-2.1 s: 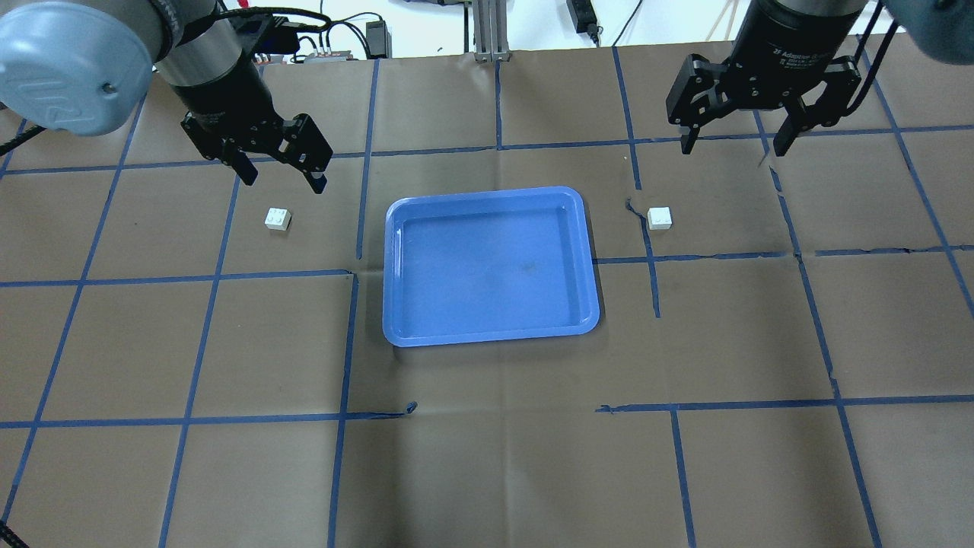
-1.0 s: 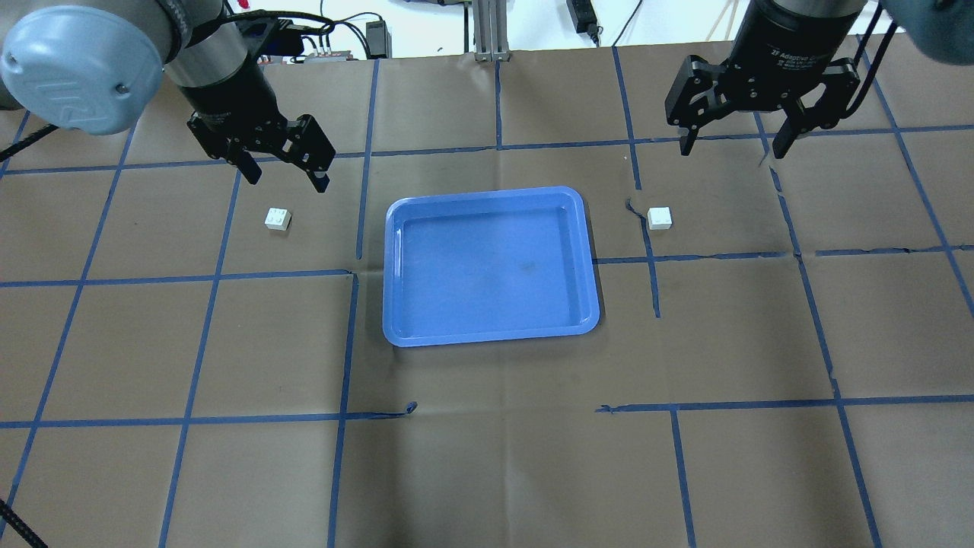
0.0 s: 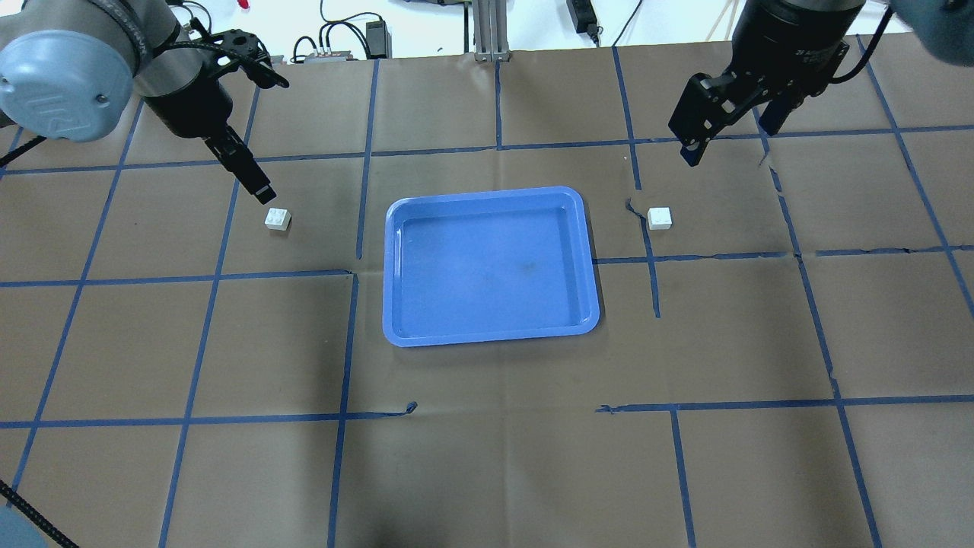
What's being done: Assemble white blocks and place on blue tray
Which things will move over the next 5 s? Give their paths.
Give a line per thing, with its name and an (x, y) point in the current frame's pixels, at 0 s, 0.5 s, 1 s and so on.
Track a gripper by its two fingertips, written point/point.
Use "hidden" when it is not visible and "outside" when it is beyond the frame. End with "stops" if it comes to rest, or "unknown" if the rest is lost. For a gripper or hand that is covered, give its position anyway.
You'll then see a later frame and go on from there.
white block: (277, 219) (277, 219) (277, 219) (277, 219) (277, 219) (276, 218) (273, 214) (361, 219) (441, 245) (471, 268) (483, 282)
robot's left gripper: (239, 162)/(270, 197) (262, 154)/(263, 201) (276, 162)/(262, 207) (285, 171)/(268, 212) (285, 197)/(267, 235) (283, 209)/(272, 234) (282, 206)/(276, 222) (365, 204)/(363, 221) (440, 234)/(440, 252) (475, 258)/(476, 276) (485, 271)/(486, 288)
robot's right gripper: (689, 158)/(762, 133) (701, 164)/(730, 109) (733, 141)/(715, 82) (741, 144)/(721, 91) (717, 161)/(701, 114) (698, 182)/(685, 140) (683, 214)/(674, 171) (676, 232)/(668, 189) (673, 243)/(665, 200) (672, 242)/(665, 201) (668, 230)/(664, 206)

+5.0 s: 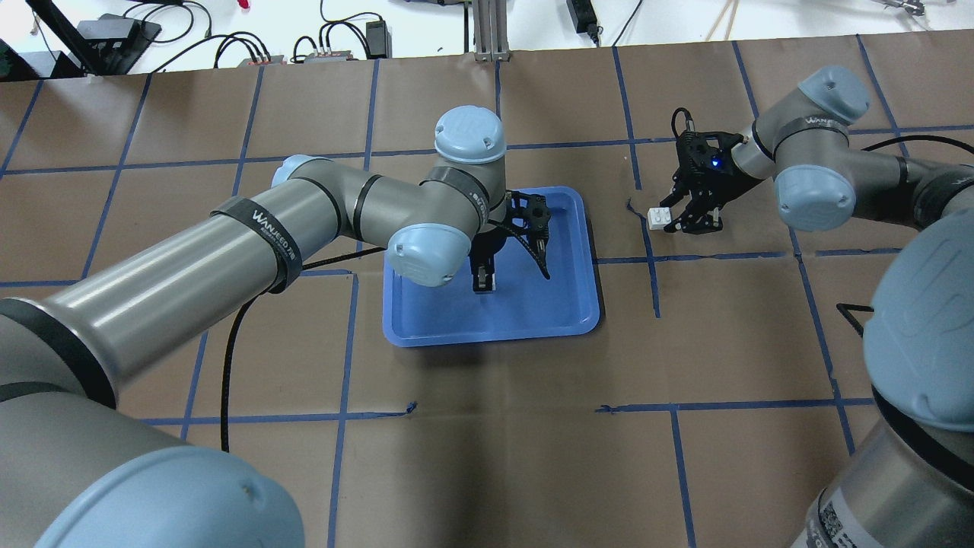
white block: (659, 218) (659, 210) (660, 195) (648, 179) (624, 174) (572, 186) (540, 217) (516, 252) (516, 271) stops
robot's left gripper: (485, 271)/(486, 289) (485, 272)/(486, 293) (485, 256)/(487, 294) (456, 219)/(462, 259) (370, 186)/(395, 227) (277, 169)/(341, 193) (236, 165)/(317, 160) (232, 169)/(314, 159) (234, 171)/(316, 161) (230, 171)/(312, 160) (226, 170)/(309, 159)
robot's right gripper: (668, 230)/(664, 206) (667, 221)/(665, 204) (670, 205)/(668, 188) (672, 180)/(672, 163) (628, 184)/(629, 166) (552, 206)/(554, 189) (523, 241)/(525, 223) (524, 262)/(525, 243) (524, 282)/(526, 263) (522, 280)/(525, 261) (514, 284)/(517, 266)

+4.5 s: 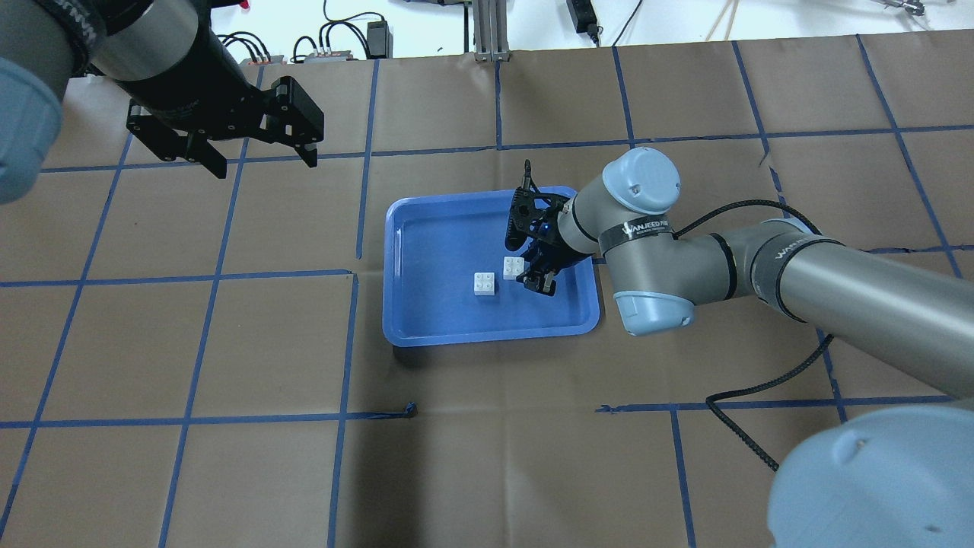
white block: (514, 268) (511, 272) (509, 277) (506, 281) (505, 282) stops
robot's right gripper: (522, 280)/(524, 261) (514, 285)/(517, 266) (513, 288)/(516, 269) (514, 291)/(516, 273) stops

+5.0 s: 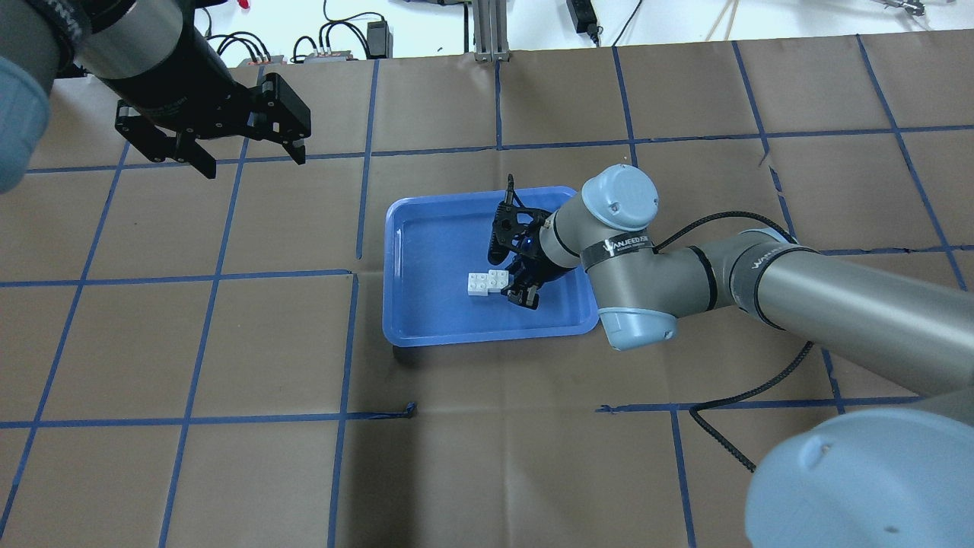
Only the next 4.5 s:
robot's right gripper: (506, 292)/(510, 274) (506, 292)/(509, 273) (506, 292)/(509, 274) (506, 292)/(509, 273) (506, 294)/(510, 272) (506, 295)/(512, 265) (512, 273)/(524, 225) (554, 228)/(572, 183) (605, 189)/(649, 156) (658, 182)/(730, 162)

